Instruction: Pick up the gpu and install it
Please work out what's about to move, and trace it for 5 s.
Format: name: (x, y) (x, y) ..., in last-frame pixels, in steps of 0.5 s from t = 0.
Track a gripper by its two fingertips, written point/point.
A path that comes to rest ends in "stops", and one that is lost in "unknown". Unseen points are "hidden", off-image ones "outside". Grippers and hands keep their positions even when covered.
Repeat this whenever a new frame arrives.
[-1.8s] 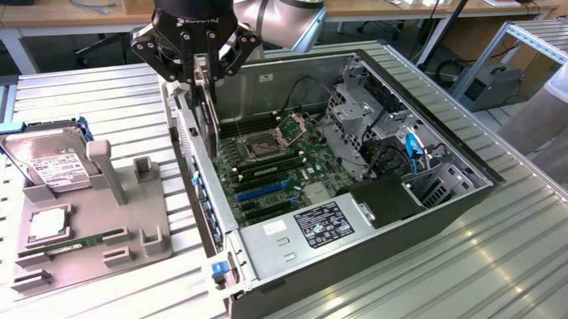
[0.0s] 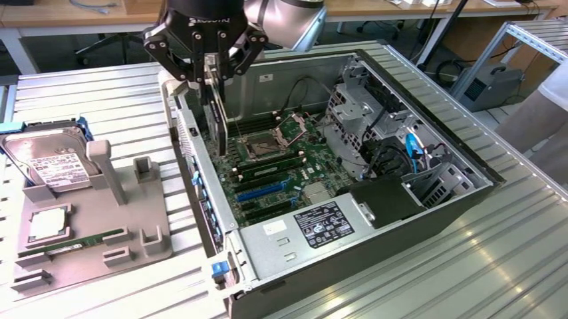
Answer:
graphics card: (214, 111) (217, 110) (220, 110) (222, 110) (224, 110) (226, 109) (228, 109) (231, 109) (234, 108) (236, 108) (238, 108)
gripper: (218, 99)/(205, 100) (220, 98)/(208, 100) (222, 98)/(210, 100) (224, 98)/(212, 100) (227, 98)/(214, 99) (228, 97)/(216, 99) (231, 97)/(218, 99) (233, 97)/(221, 98) (235, 97)/(223, 98) (237, 96)/(225, 98) (240, 96)/(228, 98)

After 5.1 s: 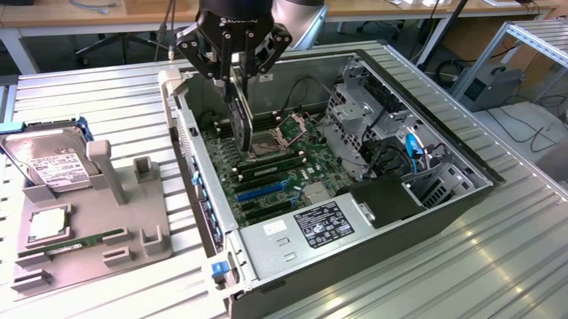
graphics card: (239, 108) (240, 108) (242, 108) (245, 108) (247, 107) (249, 107) (251, 107) (253, 107) (255, 107) stops
gripper: (240, 96)/(228, 98) (242, 96)/(230, 98) (244, 96)/(232, 97) (246, 96)/(234, 97) (248, 96)/(237, 97) (251, 96)/(239, 97) (253, 96)/(241, 97) (255, 96)/(243, 97) (257, 96)/(245, 97) stops

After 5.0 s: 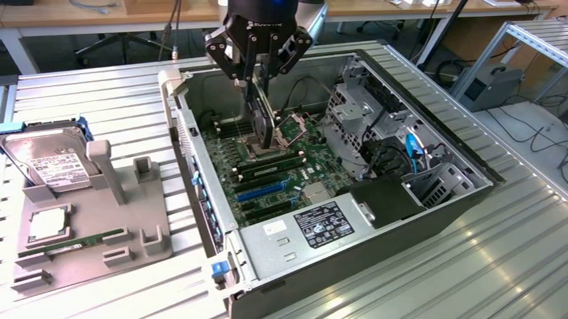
graphics card: (259, 107) (261, 107) (264, 106) (266, 106) (268, 106) (271, 106) (273, 106) (275, 106) (278, 106) (280, 106) (283, 107)
gripper: (260, 96)/(249, 97) (262, 96)/(251, 97) (264, 96)/(253, 97) (266, 96)/(255, 97) (269, 96)/(258, 98) (272, 96)/(261, 98) (274, 97)/(263, 98) (277, 97)/(266, 99) (279, 98)/(268, 99) stops

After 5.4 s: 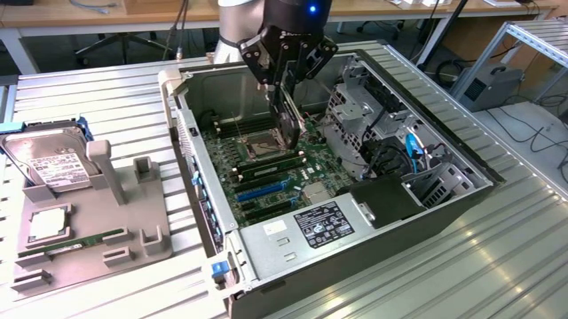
graphics card: (285, 107) (288, 108) (291, 108) (293, 108) (296, 108) (298, 109) (300, 109) stops
gripper: (285, 99)/(275, 101) (288, 100)/(278, 101) (291, 100)/(281, 102) (294, 101)/(284, 102) (296, 101)/(286, 103) (298, 101)/(288, 103) (301, 102)/(291, 103) (304, 103)/(294, 104) stops

